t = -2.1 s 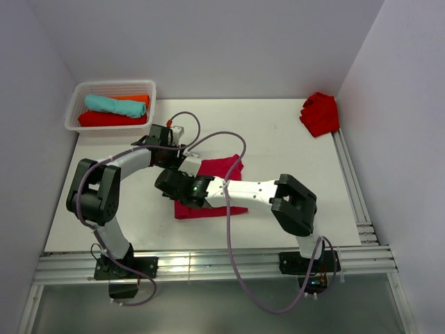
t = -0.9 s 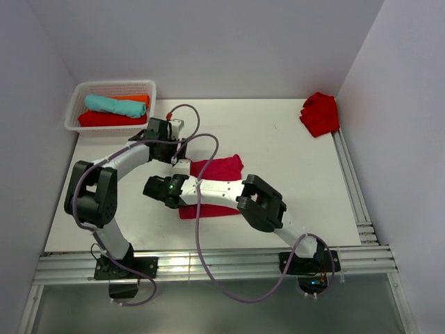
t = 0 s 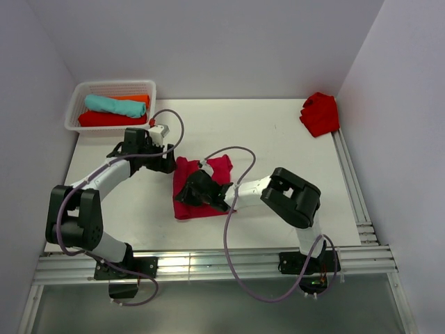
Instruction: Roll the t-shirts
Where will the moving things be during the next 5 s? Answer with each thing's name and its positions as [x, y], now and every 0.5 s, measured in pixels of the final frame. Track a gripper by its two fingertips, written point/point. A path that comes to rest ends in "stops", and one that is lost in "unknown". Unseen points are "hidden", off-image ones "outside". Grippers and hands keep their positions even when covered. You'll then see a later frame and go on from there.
crimson pink t-shirt: [203, 188] [204, 187] [205, 185] [206, 184] [207, 184] [208, 184] [203, 184] [195, 184] stops
robot's left gripper: [162, 163]/[177, 167] [169, 168]/[183, 173] [171, 165]/[186, 170] [171, 165]/[186, 170] [171, 165]/[187, 170] [171, 162]/[188, 168] [162, 145]/[179, 150] [161, 162]/[177, 167] [166, 168]/[181, 173] [169, 166]/[185, 172] [170, 166]/[185, 172]
robot's right gripper: [176, 199]/[179, 200] [179, 198]/[182, 200] [183, 194]/[191, 198] [176, 186]/[188, 189] [177, 191]/[189, 192] [181, 195]/[194, 196] [187, 195]/[193, 196] [174, 192]/[178, 194] [176, 192]/[178, 195] [181, 189]/[190, 194] [173, 183]/[184, 186]

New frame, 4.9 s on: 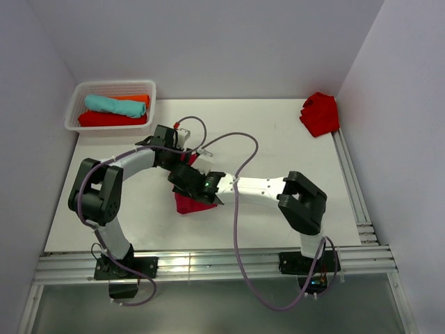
crimson pink t-shirt: [195, 183] [195, 182] [196, 182] [191, 183] [187, 184] [184, 185] stops
robot's left gripper: [170, 166]/[185, 172] [170, 166]/[186, 172] [168, 163]/[184, 168] [161, 149]/[178, 153] [161, 158]/[176, 161] [163, 165]/[178, 168] [166, 165]/[181, 169] [166, 164]/[182, 168] [167, 162]/[183, 167] [167, 153]/[183, 158] [165, 162]/[181, 166]
robot's right gripper: [177, 185]/[188, 188] [174, 188]/[185, 189] [176, 190]/[187, 190] [178, 191]/[189, 191] [177, 189]/[182, 192] [176, 190]/[179, 195] [180, 187]/[188, 192] stops

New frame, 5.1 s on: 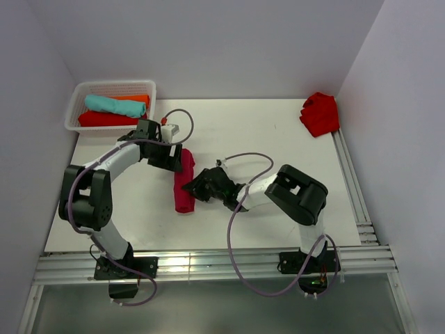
crimson pink t-shirt: [184, 181] [186, 181] [188, 180] [185, 162] [175, 116] [148, 102] [133, 108] [121, 111] [110, 113] stops
robot's left gripper: [167, 166]/[182, 170] [174, 171]/[188, 174] [182, 172]/[192, 173] [190, 171]/[192, 171] [181, 109]/[183, 109] [139, 94]/[142, 93] [126, 108]/[128, 107] [113, 110]/[116, 109] [101, 114]/[103, 112] [94, 115]/[104, 107] [88, 118]/[104, 106]
robot's right gripper: [184, 188]/[187, 191] [187, 189]/[189, 192] [188, 189]/[190, 192] [189, 187]/[193, 194] [202, 181]/[210, 187] [203, 186]/[212, 192] [201, 190]/[211, 195] [200, 192]/[209, 197] [199, 193]/[208, 198] [196, 193]/[205, 198] [191, 194]/[201, 198]

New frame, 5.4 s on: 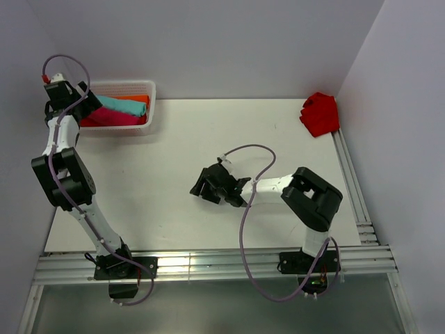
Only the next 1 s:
robot's left gripper: [81, 114]/[99, 103] [102, 129]/[125, 127] [141, 157]/[160, 165]
robot's right gripper: [192, 191]/[203, 196] [212, 165]/[225, 171] [252, 166]/[266, 174]

